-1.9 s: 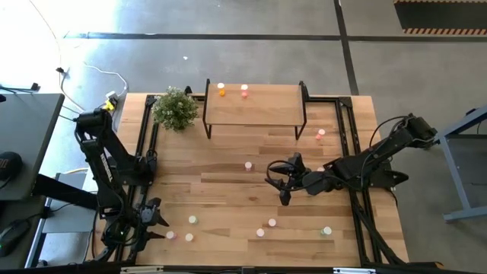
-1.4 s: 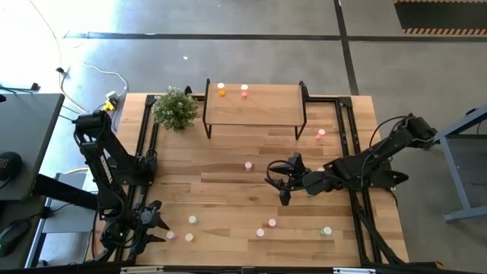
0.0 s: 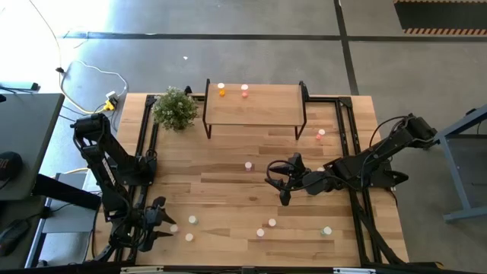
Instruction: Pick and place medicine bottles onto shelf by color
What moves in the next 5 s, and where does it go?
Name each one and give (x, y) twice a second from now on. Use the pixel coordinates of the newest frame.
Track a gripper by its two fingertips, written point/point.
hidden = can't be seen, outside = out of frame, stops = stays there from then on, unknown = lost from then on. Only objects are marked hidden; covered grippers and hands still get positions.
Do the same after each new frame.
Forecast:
pink bottle with white cap: (175, 229) (175, 229) (175, 229) (175, 228) (176, 225) (182, 215) (195, 201) (207, 187) (215, 177) (218, 172) (219, 169)
robot's left gripper: (176, 224)/(173, 234) (178, 222)/(176, 233) (177, 224)/(176, 231) (177, 225)/(176, 232) (177, 224)/(176, 230) (184, 211)/(183, 218) (197, 199)/(196, 206) (209, 185)/(208, 191) (216, 173)/(215, 179) (218, 167)/(218, 173) (219, 166)/(218, 172)
robot's right gripper: (265, 179)/(269, 170) (265, 179)/(269, 170) (265, 179)/(269, 170) (265, 180)/(269, 170) (265, 184)/(268, 174) (265, 188)/(268, 178) (264, 183)/(267, 173) (259, 176)/(260, 163) (247, 171)/(247, 157) (236, 174)/(236, 161) (224, 173)/(223, 159)

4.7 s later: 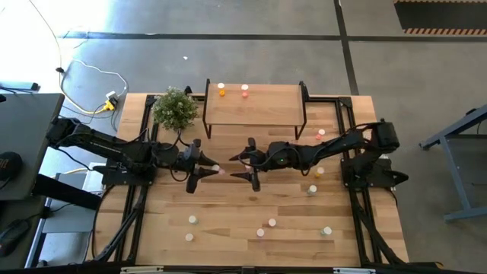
robot's left gripper: (218, 166)/(218, 172) (219, 165)/(219, 171) (220, 164)/(220, 170) (220, 161)/(220, 167) (220, 161)/(220, 167) (220, 161)/(220, 167) (220, 160)/(220, 168) (220, 158)/(220, 170) (217, 157)/(217, 168) (209, 161)/(209, 170) (215, 161)/(215, 169)
robot's right gripper: (230, 174)/(229, 161) (222, 174)/(221, 161) (220, 174)/(219, 161) (220, 172)/(219, 161) (219, 169)/(219, 162) stops

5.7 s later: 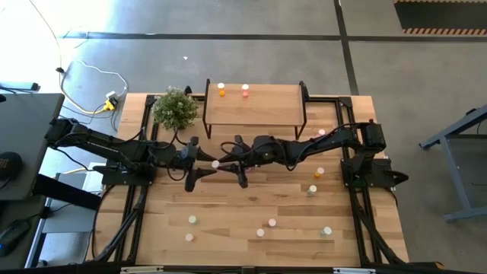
pink bottle with white cap: (217, 166) (217, 166) (216, 166) (216, 166) (216, 165) (217, 163) (220, 157) (225, 147) (238, 131) (252, 113) (261, 100)
robot's left gripper: (217, 161)/(217, 171) (217, 162)/(217, 171) (218, 162)/(217, 170) (218, 161)/(217, 170) (218, 159)/(217, 171) (216, 157)/(216, 170) (212, 150)/(213, 163) stops
robot's right gripper: (217, 168)/(217, 163) (217, 169)/(217, 164) (217, 169)/(216, 164) (216, 168)/(216, 163) (217, 167)/(216, 162) (218, 165)/(218, 160) (219, 161)/(219, 156) (225, 150)/(225, 144) (236, 133)/(237, 128) (253, 114)/(255, 110) (258, 99)/(261, 96)

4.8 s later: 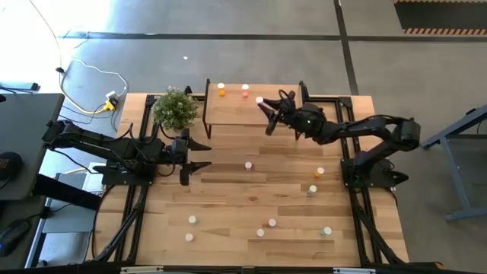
pink bottle with white cap: (260, 103) (263, 96) (263, 90) (264, 90) (266, 90) stops
robot's right gripper: (258, 104)/(261, 101) (260, 97)/(263, 94) (260, 89)/(264, 87) (264, 89)/(268, 88) (264, 91)/(268, 90) (265, 89)/(269, 88) (265, 90)/(270, 90) (264, 93)/(270, 91) (264, 93)/(271, 91) (264, 91)/(271, 89) (264, 88)/(270, 86)

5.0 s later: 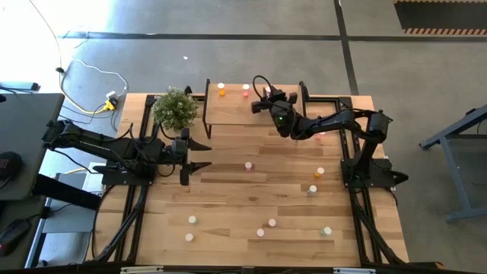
robot's left gripper: (212, 150)/(212, 163) (211, 150)/(212, 163) (211, 150)/(212, 163) (210, 157)/(209, 170) (208, 171)/(204, 185) (207, 174)/(203, 187) (207, 174)/(203, 187) (207, 170)/(205, 183) stops
robot's right gripper: (264, 88)/(270, 86) (263, 85)/(270, 84) (264, 82)/(271, 80) (262, 91)/(270, 88) (255, 133)/(261, 127) (259, 176)/(264, 171) (261, 195)/(265, 187) (289, 189)/(294, 183) (313, 188)/(320, 184) (319, 192)/(327, 187) (313, 190)/(321, 186)

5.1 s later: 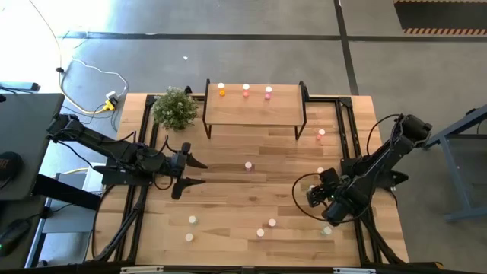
green bottle with white cap: (312, 190) (312, 190) (311, 190) (303, 186) (296, 183) hidden hidden hidden hidden hidden hidden
robot's right gripper: (312, 189)/(320, 185) (309, 190)/(317, 186) (309, 189)/(315, 186) (308, 190)/(313, 188) (295, 184)/(300, 181) (280, 153)/(285, 150) (275, 116)/(280, 112) (284, 92)/(289, 89) stops

